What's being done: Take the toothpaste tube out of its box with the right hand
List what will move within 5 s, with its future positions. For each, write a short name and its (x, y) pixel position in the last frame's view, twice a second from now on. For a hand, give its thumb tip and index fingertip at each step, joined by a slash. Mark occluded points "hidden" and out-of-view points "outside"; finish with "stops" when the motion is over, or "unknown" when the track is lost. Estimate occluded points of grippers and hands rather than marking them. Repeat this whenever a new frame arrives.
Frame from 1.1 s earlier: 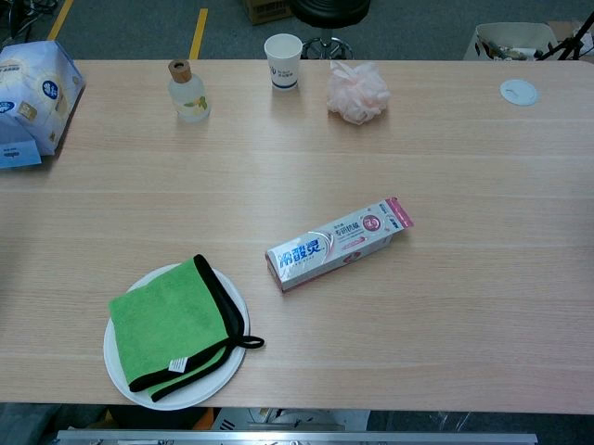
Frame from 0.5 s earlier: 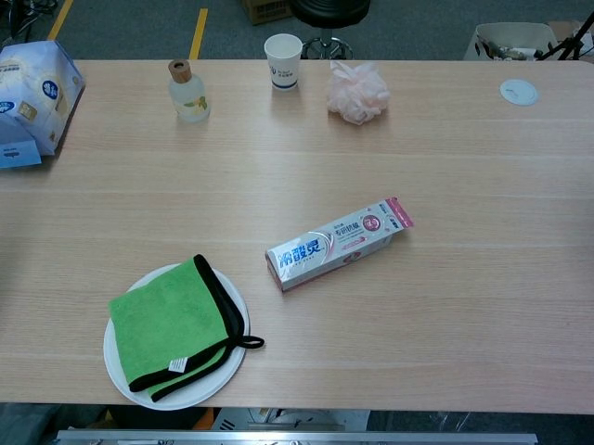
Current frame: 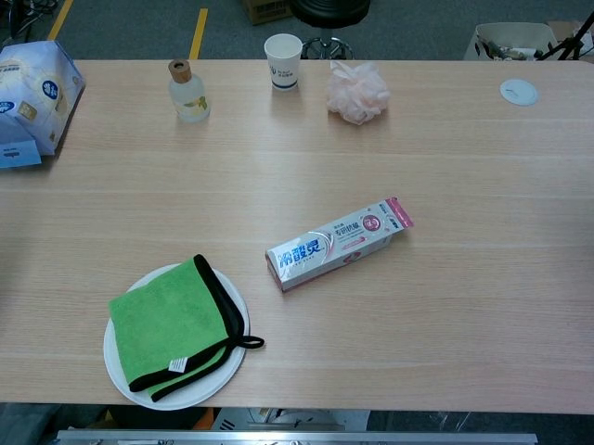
white and pink toothpaste box: (337, 245) (337, 245) (337, 245) (337, 245) (337, 245) (337, 245) (337, 245) (338, 245) (342, 245) (338, 222) (338, 162)
right robot hand: outside (525, 178)/(501, 123) (435, 188)/(393, 130) (381, 216)/(328, 166) (356, 244)/(299, 203) (347, 260)/(291, 223) (346, 268)/(293, 232) (348, 270)/(301, 236) (348, 266)/(311, 236) (345, 241)/(313, 204) (347, 184)/(324, 127)

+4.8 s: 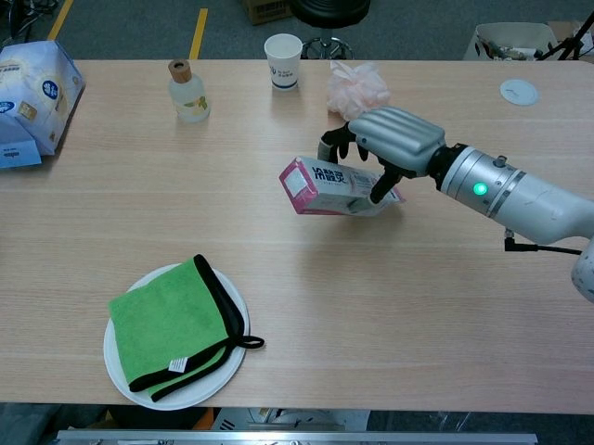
white and pink toothpaste box: (341, 189) (335, 121) (344, 68) (351, 46) (355, 81) (383, 132) (391, 162) (404, 209) (408, 231) stops
toothpaste tube: hidden (331, 148) (328, 148) (300, 174) (290, 193) stops
right robot hand: (350, 208)/(323, 163) (344, 149)/(326, 72) (348, 105)/(348, 17) (354, 78)/(369, 1) (364, 113)/(354, 33) (395, 158)/(372, 96) (409, 176)/(380, 129) (412, 175)/(369, 113) (437, 151)/(394, 61) (558, 166)/(535, 100) outside

